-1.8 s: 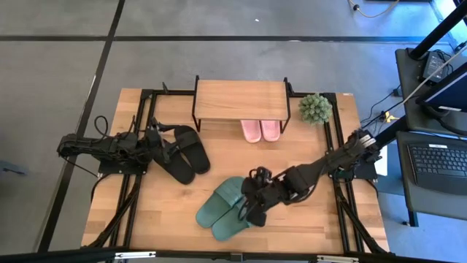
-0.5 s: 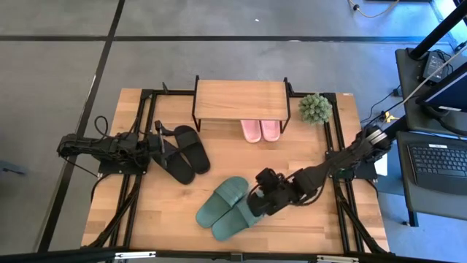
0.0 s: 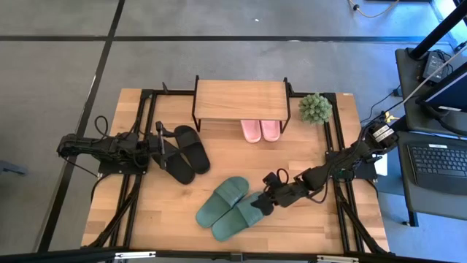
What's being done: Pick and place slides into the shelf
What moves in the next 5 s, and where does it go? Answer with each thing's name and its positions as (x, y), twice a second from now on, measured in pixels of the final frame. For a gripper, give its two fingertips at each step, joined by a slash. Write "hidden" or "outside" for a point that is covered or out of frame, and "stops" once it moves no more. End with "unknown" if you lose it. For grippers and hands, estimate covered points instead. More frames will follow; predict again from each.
green slide sandal: (238, 217) (238, 217) (236, 218) (236, 219) (236, 219) (236, 219) (236, 219) (234, 218) (232, 209) (240, 173) (246, 130)
robot's right gripper: (251, 205)/(257, 199) (249, 210)/(256, 204) (246, 215)/(252, 209) (245, 216)/(251, 211) (245, 216)/(250, 210) (246, 216)/(251, 209) (247, 215)/(249, 211) (246, 214)/(246, 214) (243, 209)/(243, 209) (250, 169)/(251, 169) (254, 126)/(254, 126)

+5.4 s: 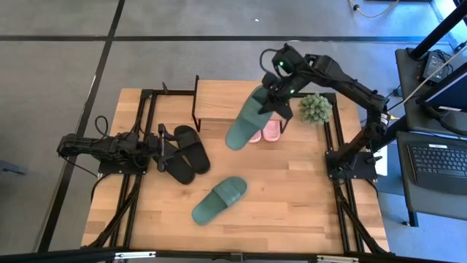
green slide sandal: (248, 118) (259, 89) (262, 91) (258, 94) (259, 94) stops
robot's right gripper: (259, 113)/(259, 113) (270, 85)/(270, 85) (272, 85)/(272, 85) (267, 86)/(267, 86) (268, 87)/(268, 86) (269, 86)/(269, 84) (271, 86)/(271, 82) (271, 86)/(271, 81) (270, 87)/(272, 80) (269, 77)/(271, 69) (245, 93)/(245, 82)

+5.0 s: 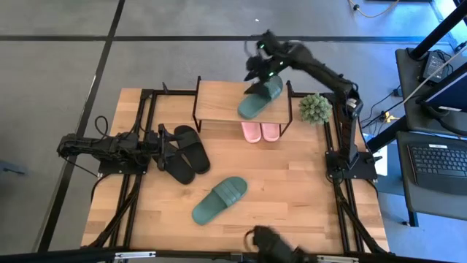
green slide sandal: (260, 96) (260, 96) (260, 96) (265, 98) (269, 99) (269, 99) (269, 99) (270, 99) stops
wooden shelf with black frame: (243, 104) (243, 104) (243, 104) (247, 107) (250, 110) (250, 110) (250, 110) (250, 110) (251, 110) (253, 111) (255, 112)
robot's right gripper: (245, 93)/(245, 82) (231, 100)/(234, 87) (234, 104)/(237, 92) (241, 111)/(244, 99) (246, 113)/(250, 100) (245, 112)/(248, 99) (246, 113)/(248, 100) (252, 116)/(254, 104) (258, 121)/(260, 108) (260, 122)/(263, 109) (256, 122)/(257, 108)

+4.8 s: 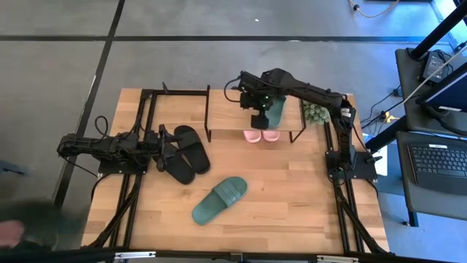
robot's left gripper: (184, 140)/(184, 152) (184, 140)/(184, 152) (184, 140)/(184, 152) (184, 140)/(184, 152) (184, 140)/(184, 152) (184, 140)/(184, 152) (184, 140)/(184, 152) (185, 153)/(180, 166) (183, 158)/(178, 171) (182, 162)/(175, 174) (182, 163)/(175, 176)
robot's right gripper: (255, 121)/(256, 108) (256, 122)/(257, 108) (258, 127)/(258, 114) (262, 129)/(263, 116) (256, 129)/(256, 114) (249, 143)/(249, 127) (246, 171)/(244, 156) (253, 188)/(250, 174) (255, 200)/(250, 185) stops

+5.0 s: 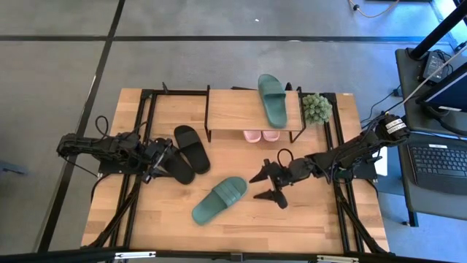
green slide sandal: (220, 200) (220, 200) (220, 200) (220, 200) (220, 200) (220, 199) (221, 198) (222, 197) (226, 183) (233, 153) (240, 123)
robot's left gripper: (182, 163)/(175, 176) (183, 163)/(175, 175) (186, 165)/(180, 179) (196, 169)/(191, 184) (211, 180)/(208, 193) (225, 194)/(221, 206) (229, 183)/(226, 194) (230, 181)/(228, 188) (230, 183)/(230, 183) (230, 163)/(230, 163) (234, 108)/(234, 108)
robot's right gripper: (253, 198)/(249, 184) (249, 192)/(248, 178) (249, 190)/(248, 176) (249, 186)/(247, 172) (267, 156)/(266, 140) (268, 156)/(267, 140) (268, 158)/(268, 143) (269, 159)/(268, 144) (269, 159)/(269, 144) (269, 153)/(271, 139) (281, 123)/(287, 109)

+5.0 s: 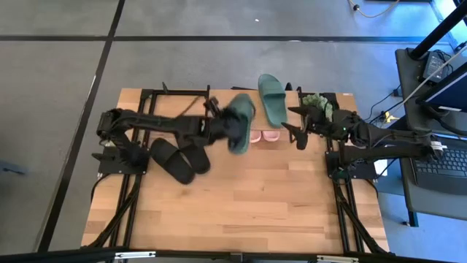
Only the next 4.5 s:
green slide sandal: (240, 123) (246, 101) stops
robot's left gripper: (234, 108)/(234, 108) (242, 86)/(242, 86) (244, 86)/(244, 86) (242, 90)/(242, 90) (243, 91)/(243, 92) (242, 90)/(245, 94) (242, 90)/(246, 97) (242, 101)/(246, 109) (219, 128)/(222, 136) (201, 143)/(205, 151)
robot's right gripper: (281, 123)/(287, 109) (282, 131)/(288, 118) (283, 133)/(289, 120) (284, 134)/(290, 121) stops

